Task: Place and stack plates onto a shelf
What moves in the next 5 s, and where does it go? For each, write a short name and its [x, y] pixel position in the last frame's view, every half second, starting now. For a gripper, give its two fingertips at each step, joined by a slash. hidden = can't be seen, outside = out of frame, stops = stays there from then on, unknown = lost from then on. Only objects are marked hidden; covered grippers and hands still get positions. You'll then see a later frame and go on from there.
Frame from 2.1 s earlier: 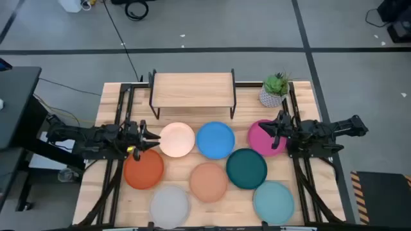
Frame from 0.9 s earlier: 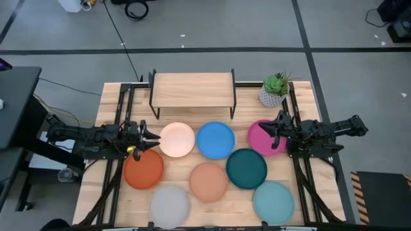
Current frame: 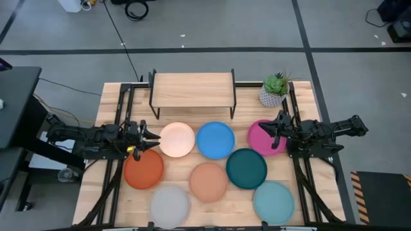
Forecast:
robot's left gripper: [161, 138]/[160, 143] [161, 138]/[160, 143] [161, 138]/[160, 143] [160, 136]/[159, 142] [158, 129]/[158, 135] [156, 127]/[156, 133] [165, 128]/[165, 134] [168, 131]/[169, 136] stops
robot's right gripper: [258, 124]/[258, 123] [258, 124]/[258, 123] [258, 124]/[258, 123] [258, 122]/[259, 122] [259, 122]/[259, 122] [246, 131]/[246, 131] [229, 143]/[229, 142] [222, 160]/[221, 155] stops

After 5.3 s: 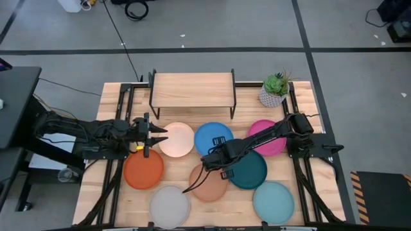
blue plate: [214, 141] [208, 144] [201, 143] [198, 131] [210, 91] [212, 84] stops
robot's left gripper: [168, 131]/[168, 137] [168, 136]/[168, 141] [168, 138]/[169, 143] [168, 138]/[168, 143] [168, 138]/[169, 143] [168, 138]/[168, 143] [168, 138]/[169, 143] [166, 152]/[163, 157] [167, 150]/[165, 155] [168, 146]/[167, 152] [170, 148]/[169, 154]
robot's right gripper: [219, 159]/[219, 159] [215, 164]/[215, 163] [212, 162]/[212, 162] [211, 147]/[211, 146] [215, 110]/[215, 110] [215, 100]/[216, 98] [217, 109]/[217, 105] [210, 125]/[210, 121] [209, 150]/[208, 146] [219, 149]/[220, 146] [240, 148]/[241, 144]

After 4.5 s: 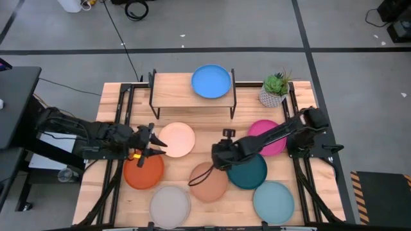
magenta plate: [267, 137] [267, 137] [267, 137] [269, 137] [262, 128] [259, 122] [255, 108] [242, 96] [224, 87] [210, 80] [211, 80]
robot's right gripper: [219, 149]/[220, 145] [239, 150]/[239, 146] [245, 140]/[247, 137] [249, 140]/[251, 136] [249, 139]/[249, 139] [249, 136]/[249, 136] [252, 128]/[252, 128] [230, 110]/[230, 110] [217, 93]/[217, 93] [217, 99]/[217, 96] [213, 95]/[214, 89]

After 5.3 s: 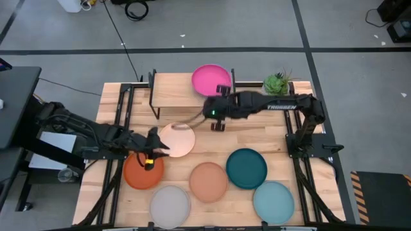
pale pink plate: [177, 140] [177, 140] [177, 140] [178, 141] [182, 145] [181, 109] [174, 89] [171, 79] [175, 84] stops
robot's left gripper: [170, 150]/[170, 156] [178, 155]/[178, 161] [180, 154]/[181, 159] [180, 155]/[180, 158] [183, 162]/[183, 162] [184, 128]/[184, 129] [176, 100]/[176, 101] [179, 95]/[179, 96] [181, 99]/[181, 100] [180, 100]/[181, 105] [184, 141]/[185, 148]
robot's right gripper: [211, 111]/[212, 105] [205, 131]/[206, 126] [206, 139]/[207, 133] [208, 141]/[209, 136] [214, 143]/[216, 138] [219, 144]/[221, 139] [220, 147]/[222, 142] stops

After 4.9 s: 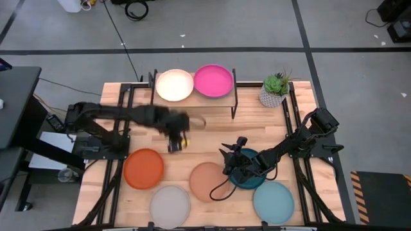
peach plate: [209, 182] [209, 182] [209, 182] [209, 182] [210, 182] [209, 182] [203, 168] [189, 135] [171, 88] [174, 83] [175, 85]
robot's left gripper: [182, 134]/[182, 140] [189, 168]/[192, 173] [199, 187]/[197, 193] [197, 195]/[195, 201] [197, 192]/[194, 197] [196, 192]/[193, 197] [193, 193]/[193, 193] [189, 140]/[189, 140] [173, 99]/[173, 99] [177, 101]/[177, 101] [179, 98]/[179, 101]
robot's right gripper: [219, 149]/[221, 144] [219, 147]/[222, 142] [219, 147]/[222, 142] [220, 148]/[222, 143] [220, 152]/[222, 147] [223, 164]/[224, 159] stops

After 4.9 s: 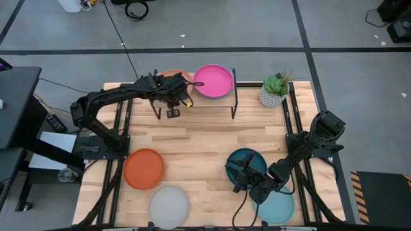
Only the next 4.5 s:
red-orange plate: [143, 169] [143, 169] [143, 169] [143, 169] [145, 167] [148, 164] [151, 160] [168, 136] [193, 97] [212, 83]
robot's left gripper: [178, 99]/[179, 101] [186, 107]/[186, 112] [184, 169]/[182, 175] [173, 176]/[173, 181] [161, 171]/[164, 176] [159, 171]/[162, 176] [160, 173]/[160, 174] [174, 171]/[174, 171] [194, 121]/[194, 121] [205, 102]/[205, 102]

